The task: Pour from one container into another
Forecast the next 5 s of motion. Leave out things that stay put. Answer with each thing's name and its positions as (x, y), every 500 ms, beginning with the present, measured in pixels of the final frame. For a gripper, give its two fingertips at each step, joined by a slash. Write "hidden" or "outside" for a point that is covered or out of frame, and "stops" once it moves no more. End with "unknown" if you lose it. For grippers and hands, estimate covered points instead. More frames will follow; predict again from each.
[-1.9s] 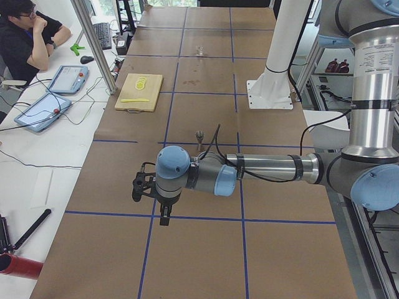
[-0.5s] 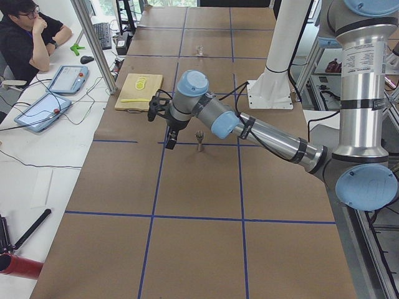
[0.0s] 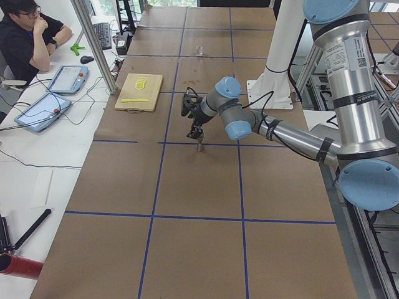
steel jigger: (199, 141) (199, 141) (199, 141) (199, 141) (199, 141) (199, 141) (199, 141) (199, 141) (199, 137) (199, 132) (199, 127)
robot's left gripper: (188, 136)/(190, 119) (204, 130)/(204, 115) (213, 136)/(212, 122) (211, 145)/(209, 132) (205, 147)/(204, 135) (202, 147)/(201, 136) (200, 148)/(199, 139) (198, 147)/(198, 141) (198, 148)/(197, 141) (197, 143)/(197, 140) (197, 126)/(197, 123)
robot's right gripper: (198, 0)/outside (196, 1)/outside (203, 4)/(204, 0) (208, 9)/(210, 6) (211, 14)/(213, 11) (213, 19)/(215, 15) (214, 20)/(216, 16) stops

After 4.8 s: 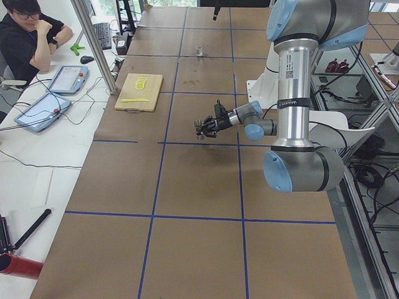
steel jigger: (199, 130) (199, 123) (199, 116) stops
robot's left gripper: (197, 134)/(197, 131) (197, 119)/(197, 116) (197, 114)/(198, 111) (197, 116)/(198, 113) stops
robot's right gripper: (214, 21)/(216, 16) (214, 27)/(215, 21) (210, 35)/(211, 29) (208, 41)/(208, 35) (208, 48)/(206, 41) (207, 53)/(205, 45) (202, 55)/(201, 47) (198, 54)/(197, 46) stops

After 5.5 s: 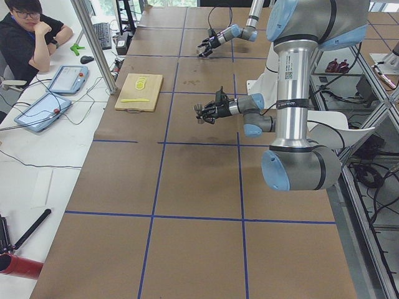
steel jigger: (199, 113) (199, 113) (199, 113) (199, 113) (200, 109) (203, 95) (205, 81) (204, 73) (196, 72) (192, 71) (190, 70)
robot's left gripper: (197, 117)/(197, 114) (197, 117)/(197, 114) (197, 117)/(197, 114) (197, 117)/(197, 114) (197, 114)/(198, 111) (199, 97)/(200, 94) (203, 82)/(205, 80) (204, 77)/(206, 75) (195, 76)/(197, 74) (190, 76)/(192, 74) (189, 74)/(192, 73)
robot's right gripper: (199, 56)/(198, 49) (199, 56)/(198, 50) (199, 56)/(198, 50) (198, 56)/(197, 52) (197, 52)/(196, 49) (195, 48)/(193, 44) (197, 48)/(194, 44) (197, 48)/(194, 44) (198, 50)/(194, 45) (200, 55)/(196, 50) (199, 57)/(195, 52)

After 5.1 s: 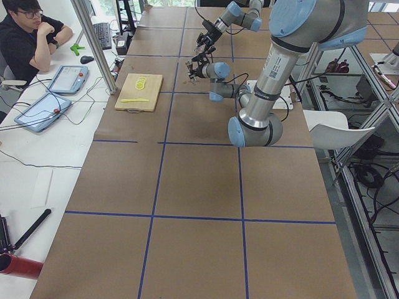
small clear glass cup: (199, 50) (194, 48) (191, 47) (190, 48) (189, 48) (189, 48) (189, 48) (189, 48) (189, 48) (189, 47) (190, 44)
robot's right gripper: (199, 57)/(195, 52) (193, 53)/(190, 48) (190, 54)/(187, 49) (190, 56)/(186, 51) (189, 56)/(185, 50) (189, 55)/(184, 49) (189, 55)/(185, 49) (188, 54)/(184, 47) (187, 52)/(183, 45) (188, 52)/(183, 45) (190, 54)/(186, 47)

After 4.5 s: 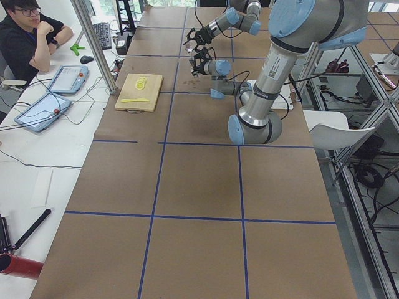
steel jigger: (194, 67) (193, 68) (192, 68) (191, 69) (184, 79) (177, 89) (173, 101) (179, 116) (184, 132) (188, 139) (189, 140)
small clear glass cup: (189, 47) (191, 44) (192, 41) (194, 37) (196, 34) (199, 31) stops
robot's left gripper: (193, 70)/(195, 69) (193, 69)/(195, 67) (192, 69)/(194, 67) (190, 71)/(193, 69) (183, 76)/(185, 74) (173, 87)/(174, 85) (169, 105)/(170, 102) (174, 124)/(174, 121) (182, 138)/(182, 135) (185, 144)/(185, 141) (185, 145)/(185, 142)
robot's right gripper: (188, 52)/(184, 45) (190, 54)/(186, 47) (191, 49)/(187, 42) (193, 42)/(190, 36) (195, 37)/(193, 33) (197, 34)/(197, 31) stops

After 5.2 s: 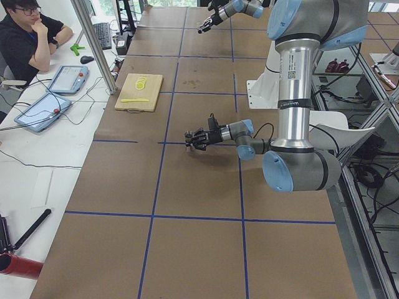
small clear glass cup: (201, 29) (201, 29) (201, 29) (201, 29) (201, 31) (203, 33) (204, 35) (205, 36) (206, 38) (207, 43) (208, 46)
robot's left gripper: (186, 145)/(186, 142) (187, 145)/(187, 142) (188, 144)/(188, 141) (189, 144)/(189, 140) (189, 145)/(189, 139) (191, 148)/(191, 136) (195, 151)/(195, 138) (201, 150)/(201, 137) (210, 144)/(211, 130) (216, 137)/(219, 123) (217, 133)/(220, 119)
robot's right gripper: (198, 33)/(199, 30) (198, 33)/(199, 30) (198, 33)/(199, 29) (198, 33)/(199, 30) (199, 34)/(200, 31) (200, 36)/(201, 33) (202, 38)/(202, 35) (202, 40)/(203, 36) (203, 41)/(204, 38) (204, 46)/(205, 43) (205, 52)/(206, 48)

